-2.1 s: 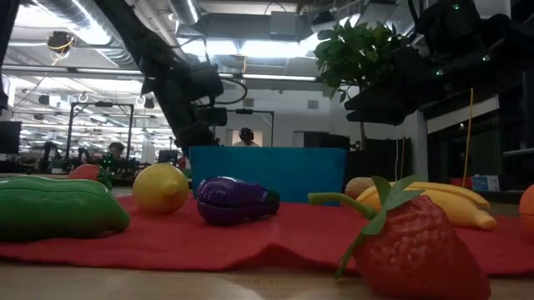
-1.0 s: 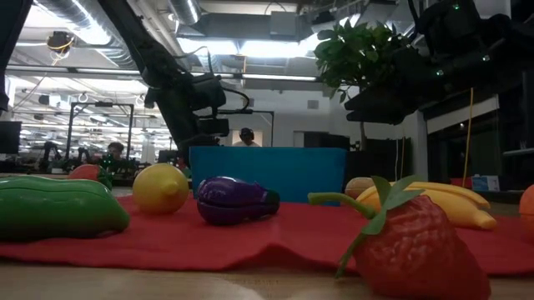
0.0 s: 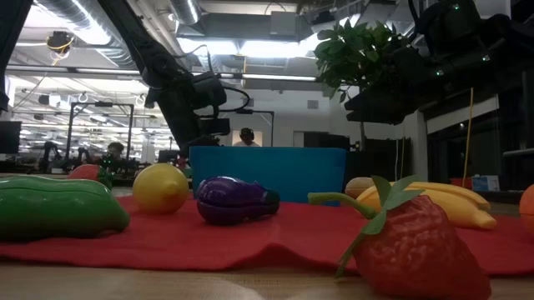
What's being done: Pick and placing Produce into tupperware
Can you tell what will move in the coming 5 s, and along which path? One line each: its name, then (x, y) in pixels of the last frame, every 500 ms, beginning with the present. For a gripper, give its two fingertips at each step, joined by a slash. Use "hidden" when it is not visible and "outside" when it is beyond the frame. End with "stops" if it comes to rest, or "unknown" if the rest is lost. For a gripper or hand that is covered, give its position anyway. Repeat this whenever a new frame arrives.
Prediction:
small red toy fruit: hidden hidden hidden hidden hidden hidden hidden hidden (220, 77) (229, 85) (238, 93)
robot's left gripper: (212, 185)/(214, 187) (214, 193)/(215, 195) (211, 194)/(213, 195) (211, 194)/(212, 195) (210, 181)/(211, 181) (211, 168)/(212, 168) (229, 124)/(229, 122) (239, 92)/(237, 89) (230, 73)/(225, 67) (237, 86)/(237, 81) (251, 109)/(252, 108)

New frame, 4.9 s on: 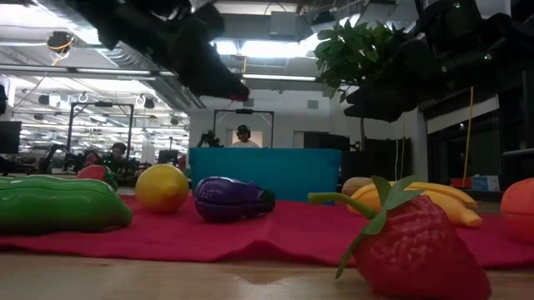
robot's left gripper: (247, 100)/(247, 97) (263, 128)/(262, 128) (258, 158)/(257, 158) (256, 176)/(254, 176) (257, 172)/(254, 172) (266, 82)/(263, 78) (205, 56)/(202, 52) (172, 83)/(167, 78) (170, 88)/(166, 84) stops
robot's right gripper: (347, 103)/(345, 115) (348, 104)/(345, 116) (348, 104)/(345, 116) (348, 105)/(345, 116) (348, 105)/(345, 117) (349, 109)/(347, 120) (349, 114)/(347, 124) (364, 101)/(365, 113) (363, 141)/(366, 149) (357, 165)/(360, 172) (355, 186)/(358, 188)

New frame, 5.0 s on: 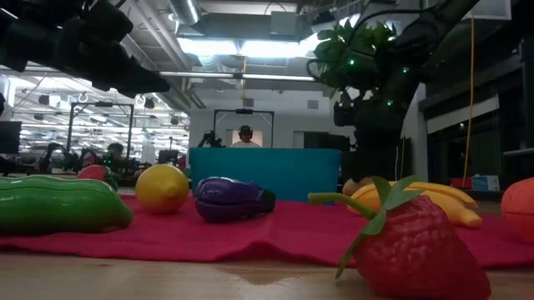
tan toy potato: (359, 189) (358, 189) (358, 189) (356, 182) (353, 165) (352, 140) (352, 110) (359, 81) (367, 68) (364, 66) (335, 63)
robot's right gripper: (355, 186)/(358, 188) (357, 200)/(360, 201) (354, 199)/(357, 200) (354, 198)/(357, 200) (348, 178)/(351, 181) (338, 152)/(340, 155) (344, 116)/(346, 123) (354, 75)/(349, 86) (365, 59)/(354, 73) (359, 57)/(350, 71) (327, 61)/(320, 75)

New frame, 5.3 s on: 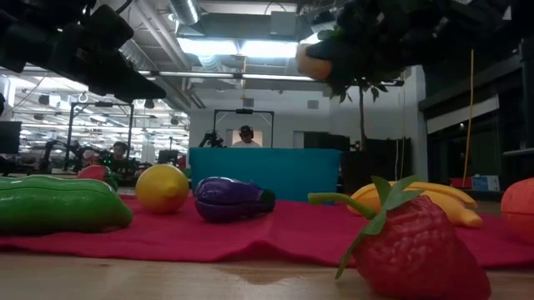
tan toy potato: (314, 62) (303, 72) (298, 86) (284, 113) (274, 131) hidden hidden hidden hidden hidden hidden
robot's right gripper: (306, 55)/(299, 70) (294, 70)/(289, 85) (291, 89)/(286, 101) (280, 115)/(277, 125) (263, 151)/(262, 157) (259, 168)/(258, 171) (257, 173)/(257, 176) (255, 167)/(255, 171) (275, 140)/(275, 146) (316, 79)/(312, 93) (353, 121)/(345, 132)

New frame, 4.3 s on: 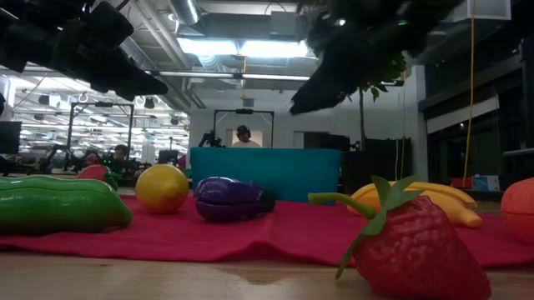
robot's right gripper: (296, 102)/(293, 113) (347, 109)/(339, 121) (358, 133)/(350, 143) (401, 139)/(392, 150) (429, 132)/(417, 146) (429, 157)/(418, 163) (431, 188)/(421, 189) (432, 205)/(422, 204) (431, 204)/(421, 203) (430, 213)/(421, 211) (429, 213)/(422, 211)

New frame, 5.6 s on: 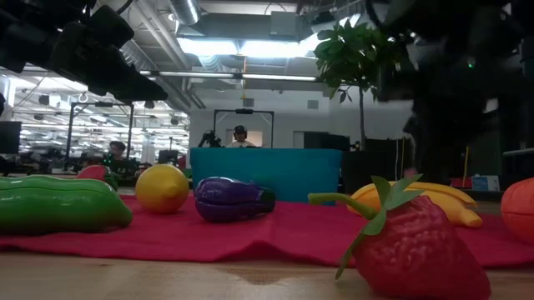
small pink toy fruit: (415, 176) (406, 112) (398, 87) (401, 55) (387, 52) (366, 56) (335, 70) (314, 93) hidden hidden hidden
robot's left gripper: (166, 97)/(162, 92) (166, 97)/(162, 93) (166, 97)/(162, 93) (166, 97)/(162, 93) (166, 97)/(162, 93) (166, 97)/(162, 93) (166, 97)/(161, 93) (162, 106)/(157, 103) (162, 106)/(157, 103) (160, 109)/(155, 107) (160, 110)/(155, 107)
robot's right gripper: (419, 185)/(416, 186) (406, 117)/(403, 119) (397, 96)/(394, 99) (405, 55)/(399, 60) (387, 60)/(383, 64) (370, 65)/(367, 69) (332, 73)/(330, 76) (309, 93)/(307, 97) (306, 115)/(304, 118) (302, 148)/(299, 150) (303, 165)/(300, 167)

